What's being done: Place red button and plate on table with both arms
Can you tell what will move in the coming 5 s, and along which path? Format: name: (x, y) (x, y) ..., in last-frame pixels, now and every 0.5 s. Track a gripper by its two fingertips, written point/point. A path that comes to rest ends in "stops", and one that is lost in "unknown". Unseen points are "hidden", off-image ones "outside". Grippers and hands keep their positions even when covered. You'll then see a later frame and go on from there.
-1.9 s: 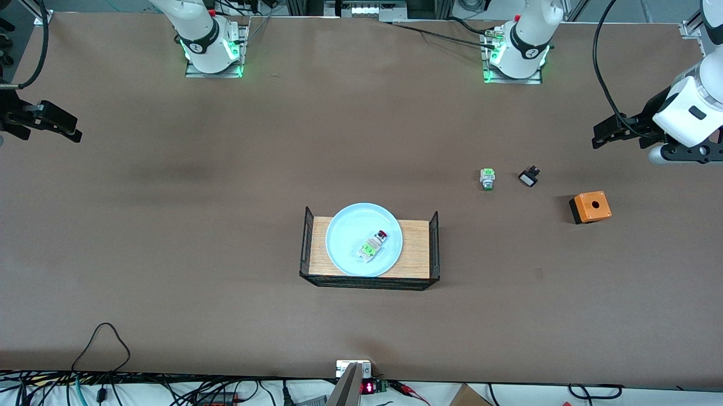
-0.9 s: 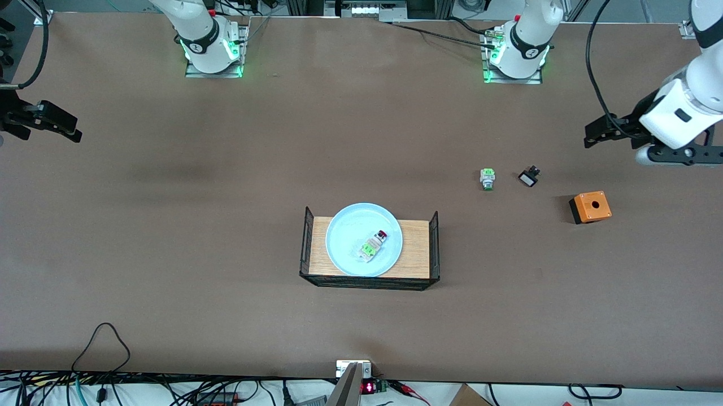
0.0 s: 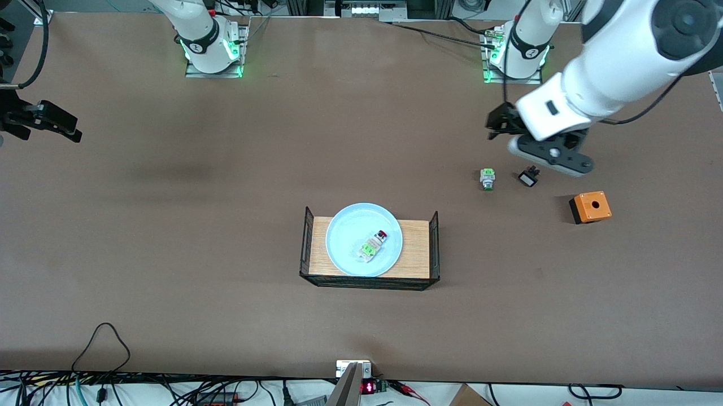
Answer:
red button with white and green body: (373, 246) (373, 246) (373, 246) (373, 246) (373, 246) (374, 245) (375, 245) (424, 229) (507, 218) (546, 221) (545, 232)
robot's left gripper: (493, 136)/(534, 150) (398, 167)/(433, 189) (364, 220)/(394, 243) (359, 224)/(387, 248) (356, 228)/(381, 251) (362, 240)/(376, 253) (362, 244)/(374, 255) (407, 215)/(421, 226) (505, 206)/(521, 215) (558, 213)/(570, 224) (541, 225)/(548, 238)

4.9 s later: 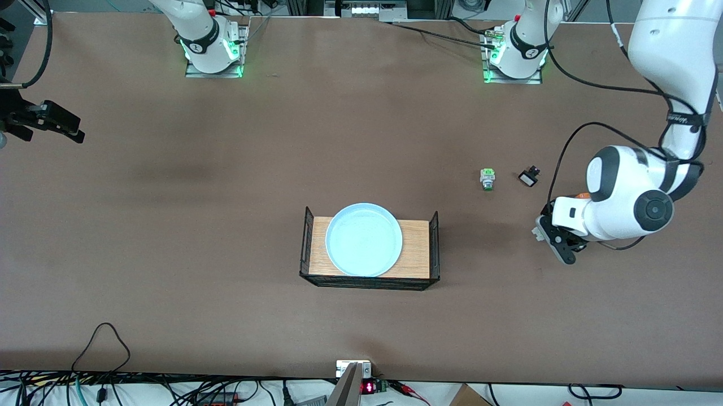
robot's left gripper: (542, 223)/(550, 235) (537, 236)/(544, 248) (534, 231)/(548, 255) (545, 210)/(567, 236) (561, 177)/(594, 193) (585, 153)/(631, 156) (600, 154)/(646, 153) stops
robot's right gripper: (32, 137)/(80, 139) (63, 134)/(107, 135) (150, 112)/(192, 120) (233, 101)/(272, 113) (291, 139)/(317, 162) (320, 169)/(341, 195) (331, 194)/(350, 218) (333, 200)/(351, 224) (337, 203)/(355, 226) (341, 210)/(354, 226) (349, 217)/(351, 220)

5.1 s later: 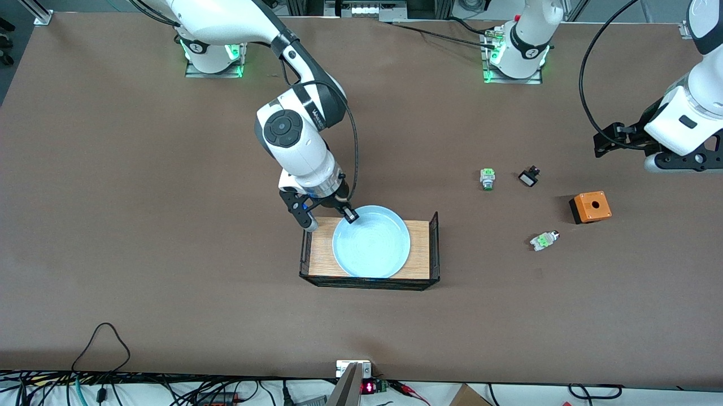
light blue plate: (372, 241) (374, 241) (381, 238) (374, 224) (309, 212) (235, 201) (187, 190) (179, 186) (184, 183) (189, 178) (197, 177)
robot's right gripper: (351, 218)/(351, 219) (353, 217)/(354, 217) (359, 214)/(359, 215) (354, 197)/(355, 198) (275, 184)/(276, 184) (200, 186)/(201, 187) (139, 182)/(140, 183) (141, 183)/(142, 183) (149, 183)/(150, 182) (157, 178)/(158, 178) (166, 178)/(169, 178)

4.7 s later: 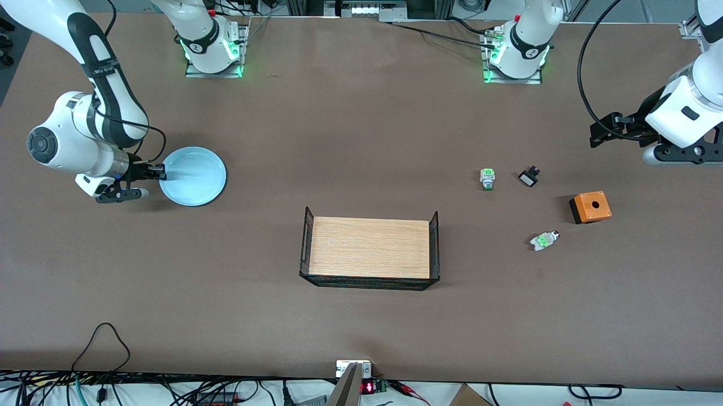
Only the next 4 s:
robot's left gripper: (593, 143)/(638, 143) (594, 148)/(640, 147) (598, 146)/(643, 146) (611, 149)/(656, 147) (608, 160)/(654, 158) (604, 146)/(649, 145) stops
robot's right gripper: (161, 177)/(162, 177) (161, 180)/(172, 179) (124, 181)/(153, 177) (98, 181)/(130, 179) (66, 178)/(108, 176) (14, 159)/(61, 160) (24, 142)/(70, 146) (18, 135)/(65, 137) (19, 133)/(67, 135)

